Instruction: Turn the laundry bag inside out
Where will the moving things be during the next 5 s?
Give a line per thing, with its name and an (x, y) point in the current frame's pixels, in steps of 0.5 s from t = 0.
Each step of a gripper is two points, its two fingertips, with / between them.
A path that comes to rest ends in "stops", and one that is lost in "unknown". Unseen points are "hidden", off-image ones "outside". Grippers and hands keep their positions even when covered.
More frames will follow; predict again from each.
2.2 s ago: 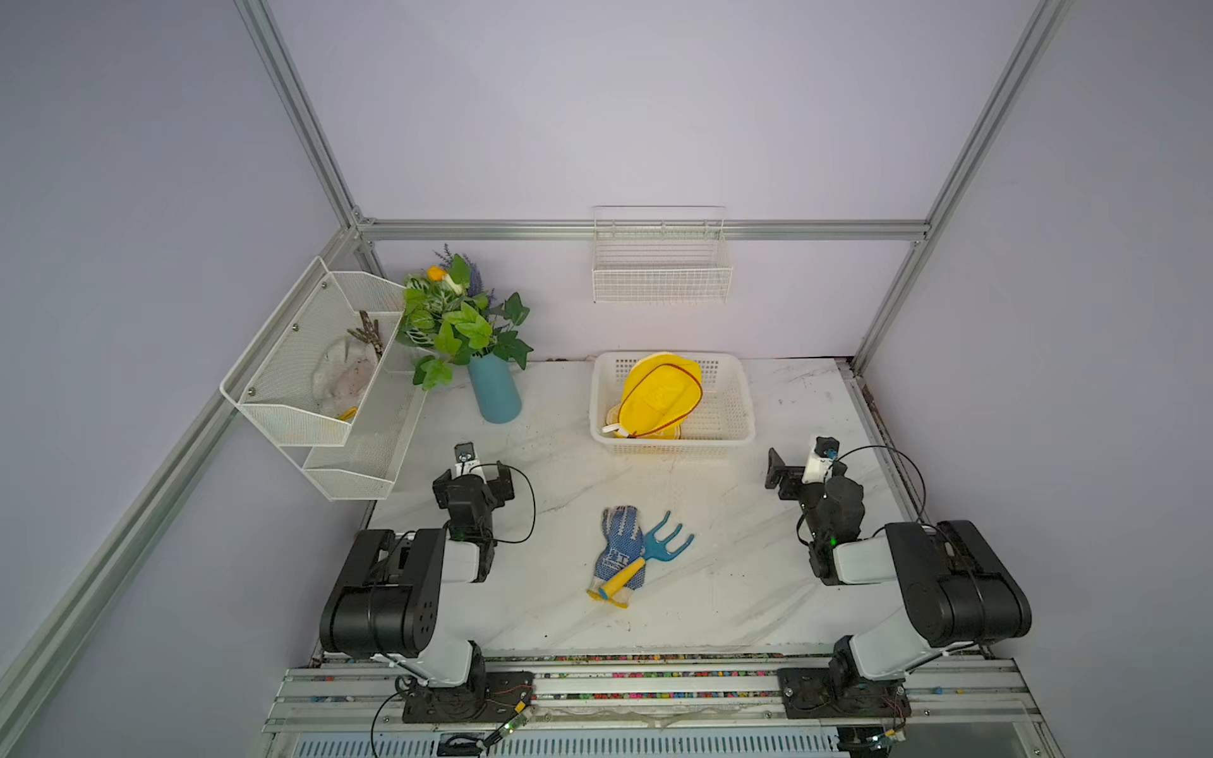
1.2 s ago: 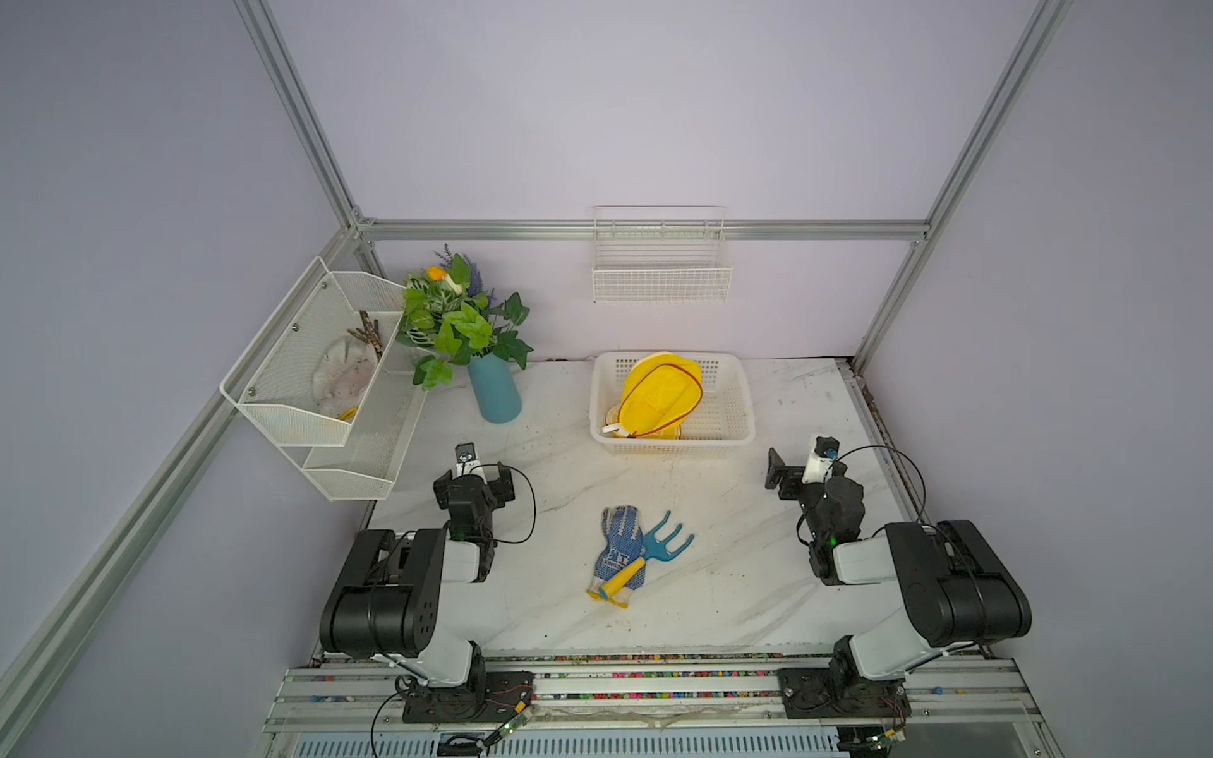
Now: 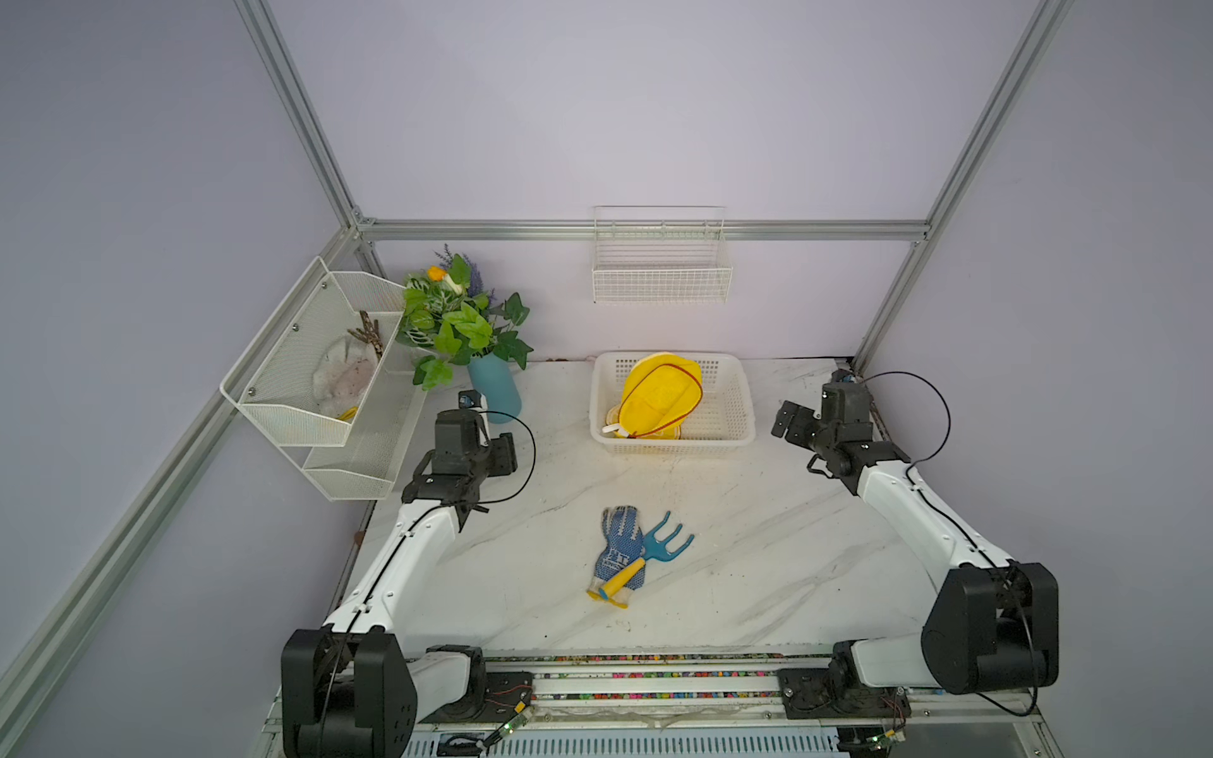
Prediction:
blue gardening glove: (616, 553) (616, 553) (616, 553) (616, 554) (610, 540) (590, 444) (410, 335) (322, 345) (321, 355) (334, 358) (294, 356)
blue hand rake with yellow handle: (646, 555) (646, 555) (646, 555) (646, 555) (641, 534) (615, 435) (451, 326) (364, 332) (357, 334) (362, 328) (320, 328)
robot's left gripper: (479, 444)/(512, 441) (554, 516)/(584, 518) (604, 542)/(640, 555) (604, 553)/(644, 579) (618, 560)/(628, 568) (603, 492)/(611, 499) (428, 332)/(443, 336) (314, 354)/(328, 358) (354, 385)/(367, 387) (350, 356)/(364, 357) (310, 358)/(323, 357)
robot's right gripper: (778, 413)/(824, 429) (696, 485)/(743, 488) (705, 491)/(753, 493) (713, 499)/(762, 500) (724, 499)/(774, 502) (726, 490)/(776, 494) (714, 484)/(762, 488) (706, 483)/(753, 486) (703, 481)/(749, 483) (699, 477)/(745, 479) (694, 470)/(740, 472)

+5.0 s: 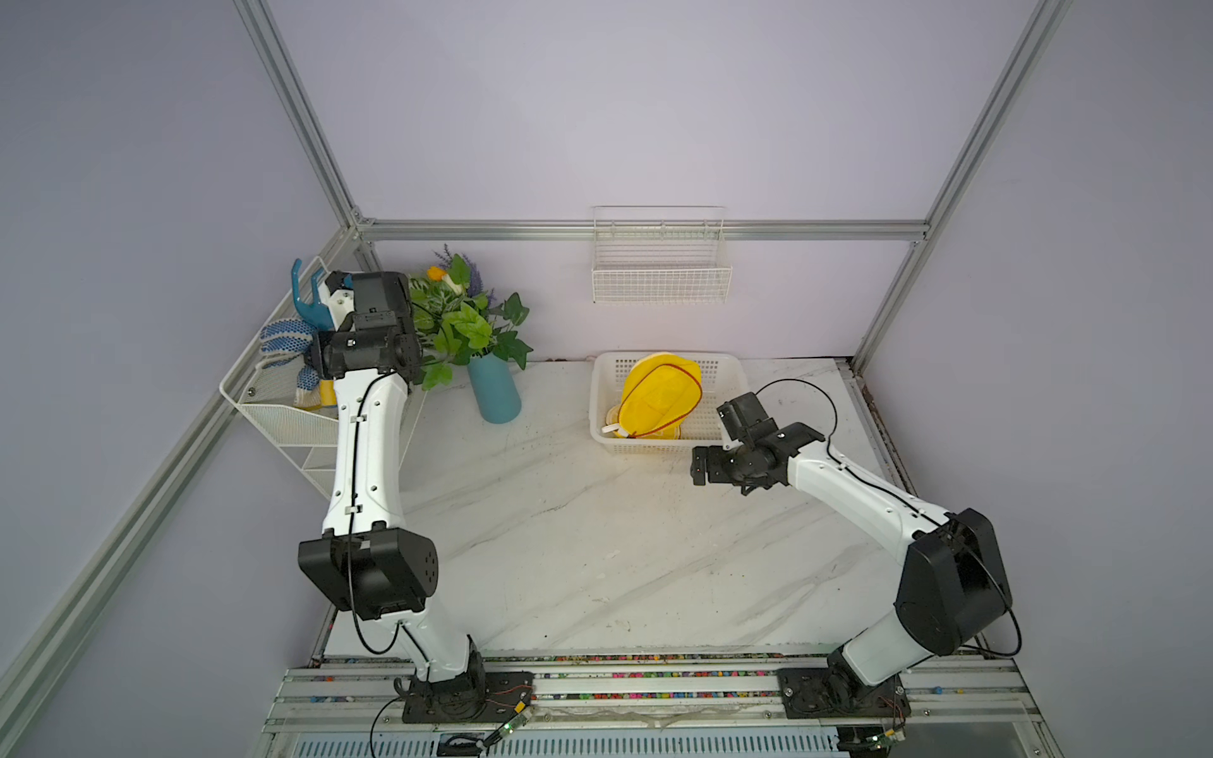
yellow mesh laundry bag: (656, 398) (656, 398) (656, 398) (658, 398) (668, 395) (670, 416) (652, 452) (648, 463) (653, 484) (661, 485) (665, 473)
blue hand rake with yellow handle: (320, 328) (329, 362) (336, 373) stops
robot's left gripper: (310, 358)/(323, 357) (325, 353)/(392, 341) (479, 373)/(535, 363) (509, 398)/(561, 384) (515, 404)/(568, 390) (563, 396)/(612, 388) (604, 429)/(651, 437) (583, 431)/(633, 447) (600, 432)/(647, 444) (617, 441)/(658, 446) (624, 453)/(660, 455)
robot's right gripper: (694, 470)/(740, 472) (694, 469)/(740, 471) (674, 410)/(720, 414) (672, 401)/(713, 405) (688, 396)/(689, 396) (678, 411)/(679, 411) (657, 429)/(658, 430) (652, 431)/(652, 432) (645, 449)/(645, 450) (657, 445)/(658, 446) (660, 439)/(661, 440)

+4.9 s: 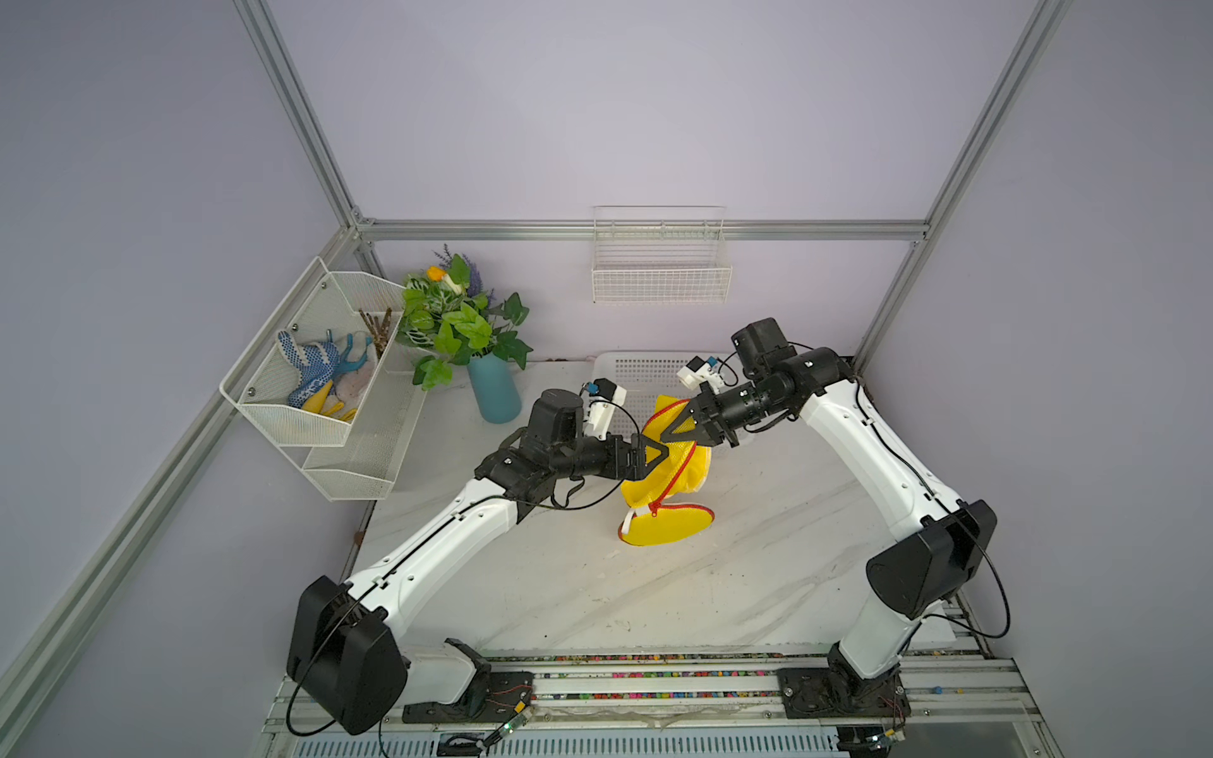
yellow mesh laundry bag: (667, 472) (658, 478) (654, 478) (647, 465) (633, 454) (603, 462) (605, 458) (613, 447) (619, 443) (625, 435) (628, 445)
robot's left gripper: (631, 447)/(667, 452) (617, 448)/(651, 448) (642, 447)/(665, 444) (634, 399)/(635, 399) (630, 426)/(631, 426) (605, 421)/(606, 420) (608, 414)/(608, 413) (609, 395)/(609, 394) (615, 388)/(615, 387) (609, 386)/(609, 384) (617, 375)/(618, 374)
robot's right gripper: (662, 439)/(663, 440) (655, 443)/(656, 444) (648, 445)/(649, 446) (661, 430)/(661, 431) (660, 405)/(661, 406) (663, 404)/(686, 420) (659, 433)/(689, 438) (647, 429)/(677, 420) (622, 429)/(639, 422) (645, 415)/(645, 415) (642, 437)/(643, 438)

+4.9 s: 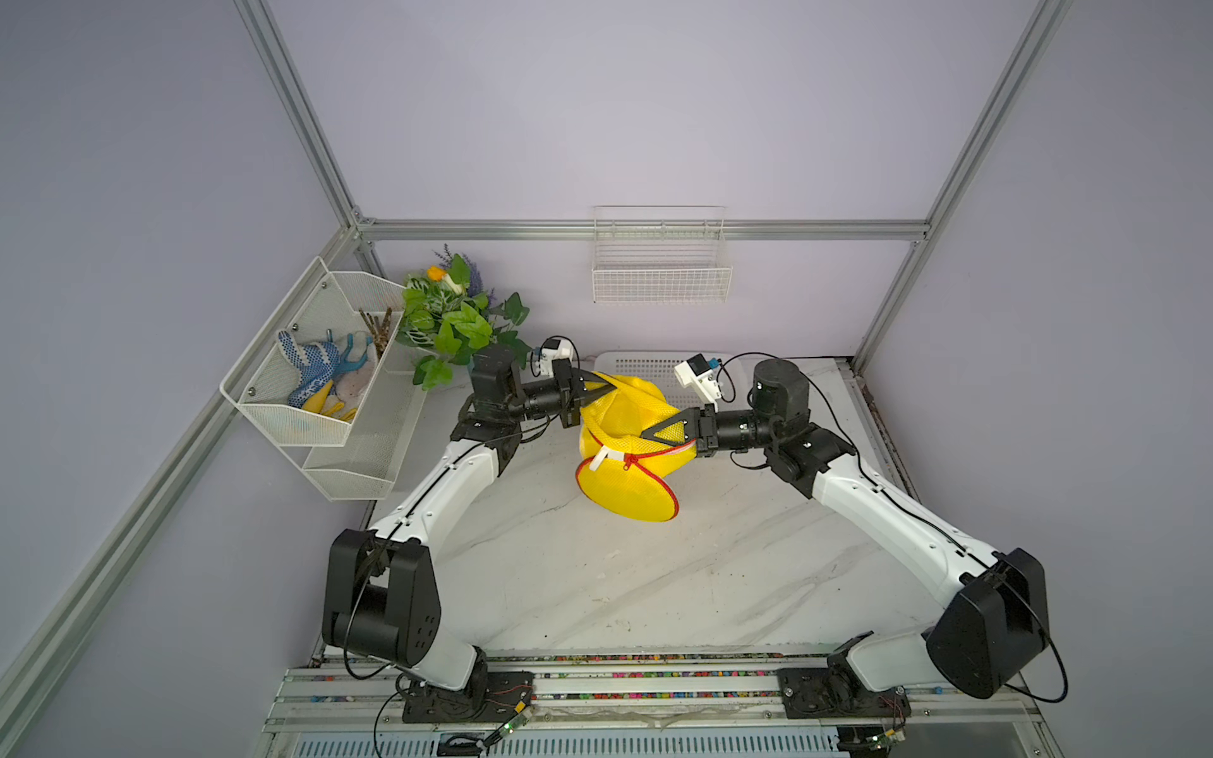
yellow mesh laundry bag: (631, 445) (616, 445) (609, 439) (620, 411) (616, 421) (622, 436) (622, 394) (622, 385) (614, 406) (613, 426) (618, 417)
robot's left gripper: (617, 383)/(617, 382) (628, 372)/(628, 371) (622, 400)/(622, 399) (609, 409)/(607, 396) (596, 401)/(592, 382) (601, 382)/(600, 378) (606, 334)/(604, 330) (625, 353)/(624, 351) (631, 334)/(628, 331) (617, 341)/(614, 338) (613, 371)/(611, 368)
robot's right gripper: (644, 437)/(644, 438) (622, 440)/(622, 441) (633, 388)/(633, 389) (642, 351)/(642, 351) (641, 358)/(641, 358) (651, 394)/(652, 392) (657, 341)/(656, 341) (636, 334)/(634, 335) (632, 389)/(630, 390) (644, 398)/(642, 399) (621, 381)/(619, 382)

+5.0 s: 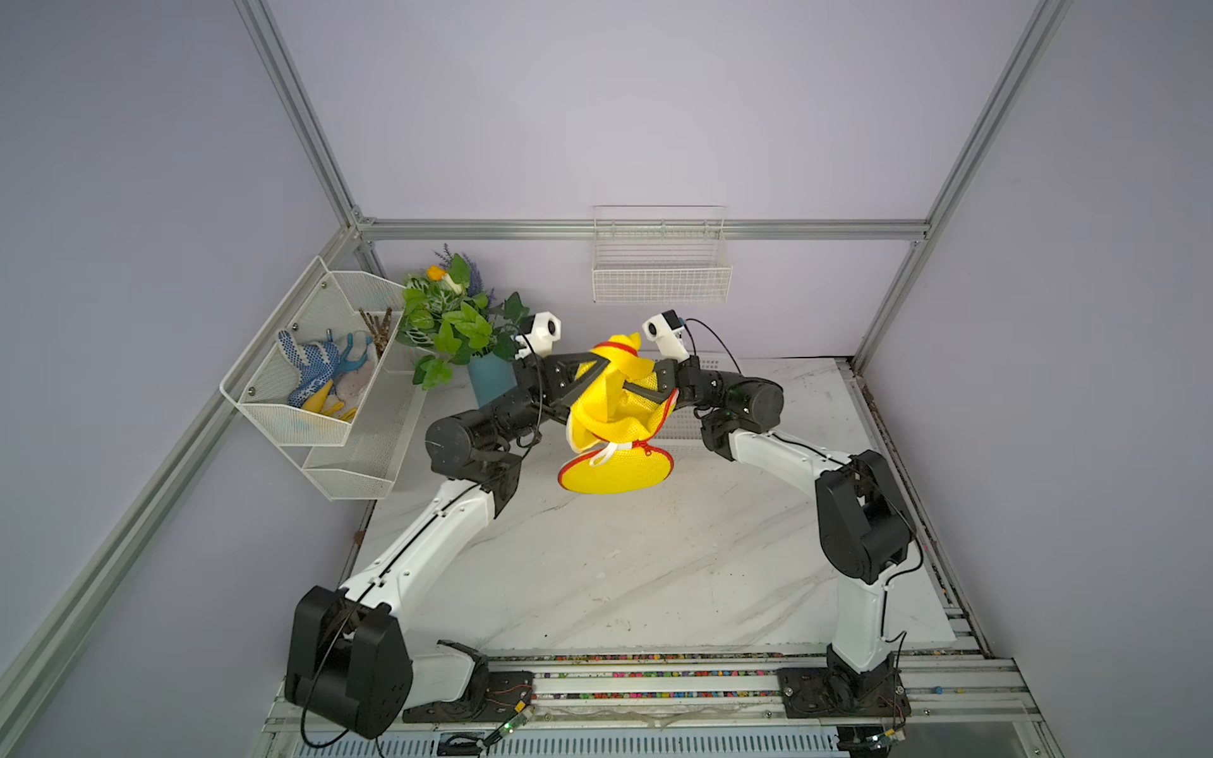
yellow mesh laundry bag: (618, 415) (620, 447) (610, 471) (610, 453) (608, 439) (612, 429) (623, 412) (631, 404) (623, 386) (616, 374) (621, 396)
robot's left gripper: (611, 360)/(608, 358) (592, 420)/(591, 418) (598, 416)/(598, 414) (597, 408)/(590, 390) (592, 401)/(566, 365) (593, 399)/(566, 364) (600, 370)/(591, 358) (600, 358)/(598, 355) (594, 347)/(591, 345) (593, 336)/(590, 333) (604, 339)/(601, 336)
robot's right gripper: (623, 380)/(622, 381) (626, 412)/(625, 413) (616, 418)/(615, 419) (617, 371)/(615, 372) (624, 413)/(622, 414) (632, 394)/(630, 395) (625, 376)/(624, 377) (632, 355)/(630, 356) (621, 332)/(619, 332) (620, 337)/(618, 338) (629, 364)/(627, 365)

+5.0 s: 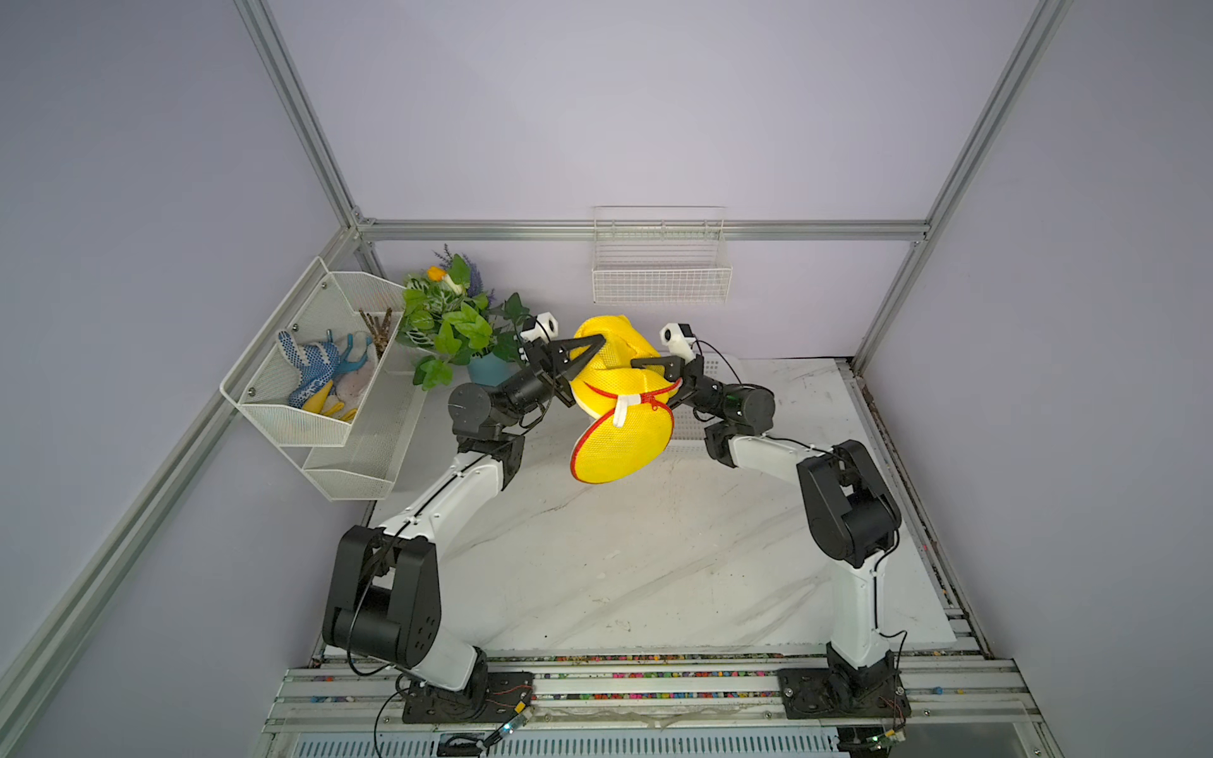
yellow mesh laundry bag: (622, 398) (646, 394) (656, 407) (656, 404) (658, 415) (656, 457) (638, 446) (627, 431) (627, 408) (643, 409) (654, 432)
robot's left gripper: (605, 340)/(602, 337) (607, 350)/(605, 347) (611, 362)/(608, 359) (617, 367)/(615, 365) (620, 380)/(618, 377) (632, 415)/(632, 412) (626, 399)/(627, 396) (626, 381)/(627, 378) (619, 356)/(619, 354) (615, 370)/(615, 368) (615, 418)/(619, 400)
robot's right gripper: (632, 366)/(631, 367) (680, 345)/(656, 367) (692, 335)/(693, 351) (678, 319)/(671, 322) (721, 274)/(737, 277) (665, 329)/(694, 328) (653, 425)/(688, 433) (650, 410)/(664, 435) (647, 360)/(637, 379) (651, 366)/(649, 369) (646, 381)/(644, 384)

